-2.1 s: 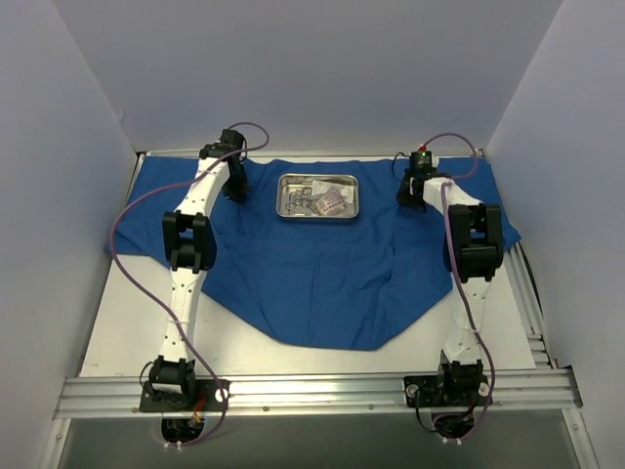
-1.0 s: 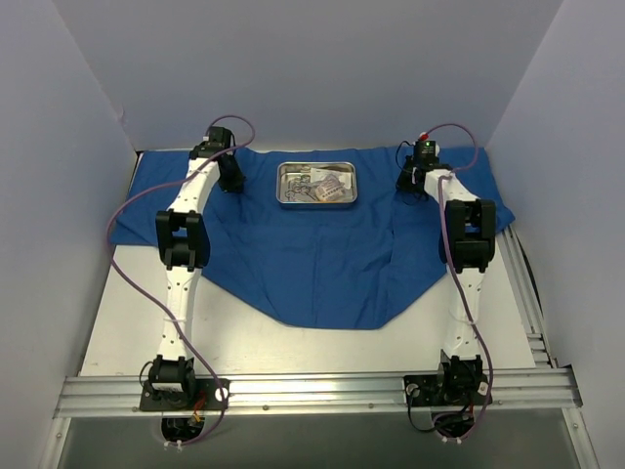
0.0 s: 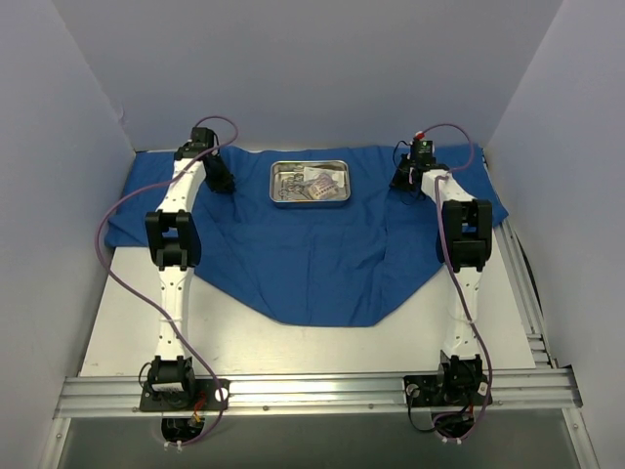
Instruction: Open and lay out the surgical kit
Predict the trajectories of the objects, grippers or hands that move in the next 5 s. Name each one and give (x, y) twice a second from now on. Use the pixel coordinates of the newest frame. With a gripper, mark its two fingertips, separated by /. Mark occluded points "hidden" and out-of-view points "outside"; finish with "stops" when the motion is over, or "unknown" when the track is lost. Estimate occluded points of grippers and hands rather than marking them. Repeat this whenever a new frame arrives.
blue surgical drape: (309, 223) (309, 223) (309, 223) (309, 223) (309, 223) (309, 223) (314, 224) (327, 229) (329, 234) stops
left gripper: (228, 193)/(232, 191) (185, 190)/(216, 170) (185, 208)/(218, 189) (185, 227)/(220, 209) (185, 243)/(222, 227) (183, 243)/(220, 226) (175, 241)/(213, 224) (168, 243)/(207, 225) (169, 250)/(208, 232) (172, 246)/(208, 228) (185, 211)/(210, 198)
right gripper: (392, 187)/(395, 189) (400, 179)/(423, 192) (393, 190)/(413, 200) (385, 200)/(404, 207) (379, 210)/(395, 214) (400, 216)/(406, 218) (465, 237)/(471, 241) (515, 266)/(522, 271) (456, 249)/(481, 261) (404, 242)/(441, 256) (368, 262)/(404, 265)

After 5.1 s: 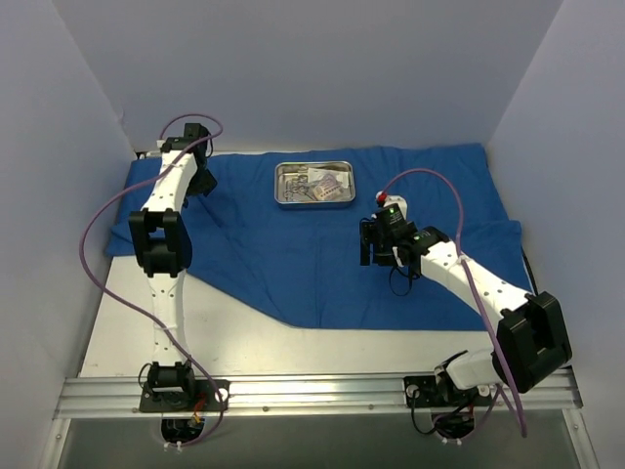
blue surgical drape: (330, 237) (330, 237) (330, 237) (330, 237) (330, 237) (330, 237) (330, 238) (322, 243) (315, 248) stops
left gripper: (186, 206)/(210, 193) (193, 210)/(209, 205) (191, 209)/(211, 203) (191, 208)/(212, 202) (193, 209)/(203, 206) (182, 213)/(187, 211) (163, 217)/(168, 215) (106, 264)/(111, 262) (58, 301)/(86, 291) (125, 286)/(183, 269) (203, 273)/(247, 262)
right gripper: (363, 265)/(398, 267) (359, 266)/(396, 268) (359, 268)/(395, 269) (357, 269)/(393, 270) (355, 270)/(391, 271) (352, 272)/(388, 272) (348, 275)/(384, 273) (342, 286)/(379, 279) (337, 294)/(374, 284) (329, 291)/(366, 285) (331, 280)/(368, 280)

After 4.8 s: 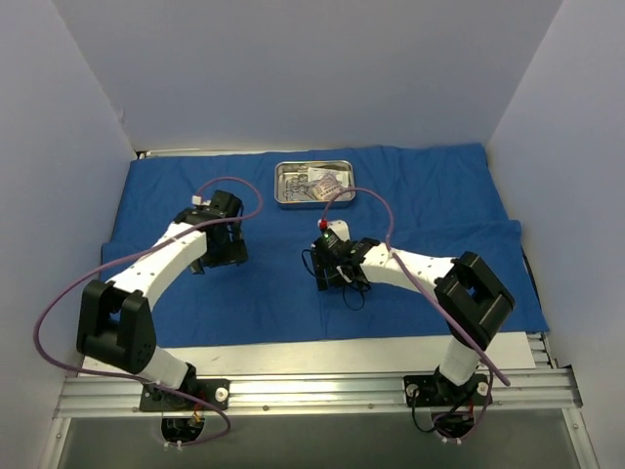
blue surgical drape: (314, 248) (314, 248) (314, 249) (313, 261) (312, 266) stops
left gripper: (198, 274)/(242, 263) (211, 272)/(255, 261) (218, 276)/(258, 266) (216, 299)/(257, 287) (210, 303)/(247, 294) (207, 264)/(244, 253) (193, 254)/(227, 241) (183, 244)/(216, 231) (179, 231)/(212, 218) (183, 213)/(215, 202) (179, 210)/(210, 201)
right gripper: (321, 289)/(358, 286) (346, 265)/(382, 270) (348, 273)/(384, 279) (353, 299)/(395, 305) (367, 299)/(409, 305) (375, 277)/(414, 288) (372, 286)/(412, 298) (378, 285)/(420, 298) (389, 240)/(429, 255) (388, 214)/(424, 226) (392, 205)/(426, 216)

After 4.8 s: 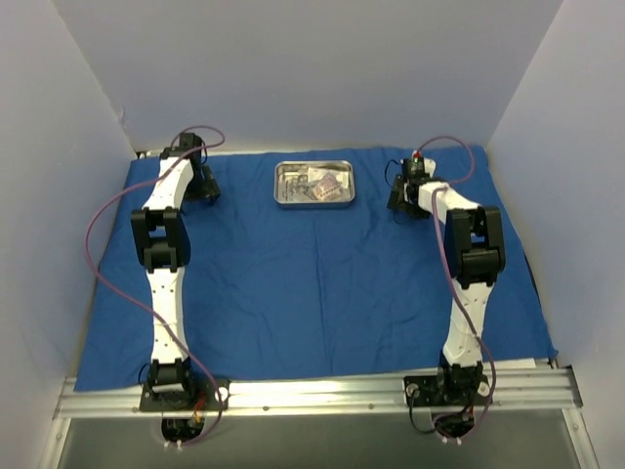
left gripper: (183, 212)/(215, 202) (170, 207)/(200, 197) (165, 214)/(196, 201) (163, 229)/(195, 215) (170, 240)/(199, 226) (168, 230)/(198, 218) (165, 225)/(195, 214) (161, 224)/(191, 213) (159, 225)/(190, 212) (161, 225)/(193, 210) (161, 233)/(192, 218)
right gripper: (390, 207)/(424, 218) (398, 199)/(430, 213) (396, 203)/(430, 215) (393, 210)/(429, 220) (385, 223)/(421, 233) (383, 220)/(418, 230) (390, 221)/(425, 234) (417, 228)/(450, 247) (436, 239)/(470, 261) (419, 269)/(454, 287) (406, 277)/(445, 290)

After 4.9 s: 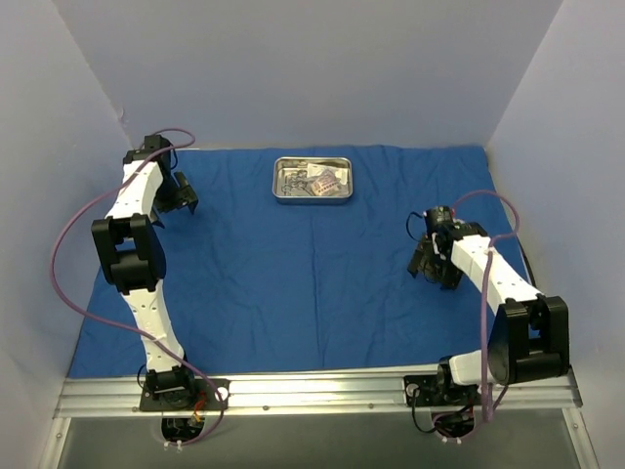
left gripper: (162, 228)/(193, 213) (155, 255)/(186, 240) (145, 275)/(177, 261) (139, 262)/(171, 246) (144, 228)/(177, 208) (161, 210)/(192, 194) (156, 208)/(186, 192) (146, 210)/(176, 194) (148, 221)/(179, 204) (160, 249)/(192, 230) (158, 288)/(185, 266)
right gripper: (411, 274)/(450, 289) (384, 289)/(423, 294) (364, 307)/(405, 305) (371, 282)/(414, 287) (393, 206)/(433, 225) (418, 177)/(450, 200) (437, 176)/(466, 199) (456, 179)/(483, 202) (444, 192)/(474, 217) (428, 219)/(462, 246) (448, 252)/(477, 281)

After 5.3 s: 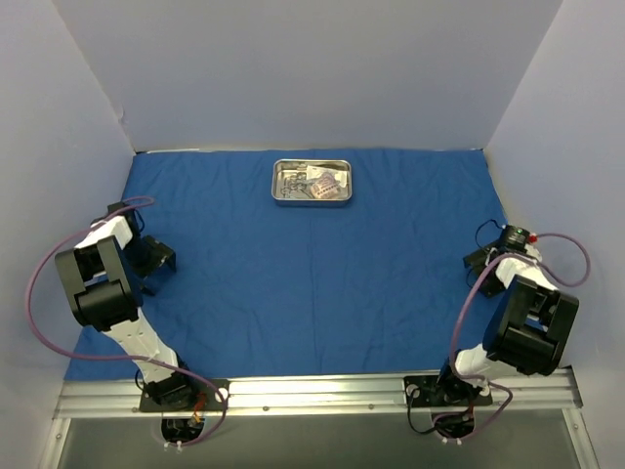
metal instrument tray: (311, 182) (311, 182) (311, 182) (311, 182) (311, 182) (307, 182) (260, 191) (216, 213) (189, 226) (189, 223) (189, 220)
left gripper: (150, 295)/(175, 270) (134, 273)/(162, 249) (193, 191)/(231, 178) (246, 186)/(274, 182) (265, 192)/(279, 189) (267, 196)/(275, 194) (222, 215)/(228, 212) (195, 244)/(201, 243) (178, 262)/(187, 263) (180, 259)/(197, 260) (182, 254)/(207, 257)
right gripper: (465, 262)/(490, 295) (470, 252)/(498, 286) (411, 225)/(450, 246) (380, 235)/(419, 247) (371, 237)/(410, 247) (370, 238)/(409, 247) stops

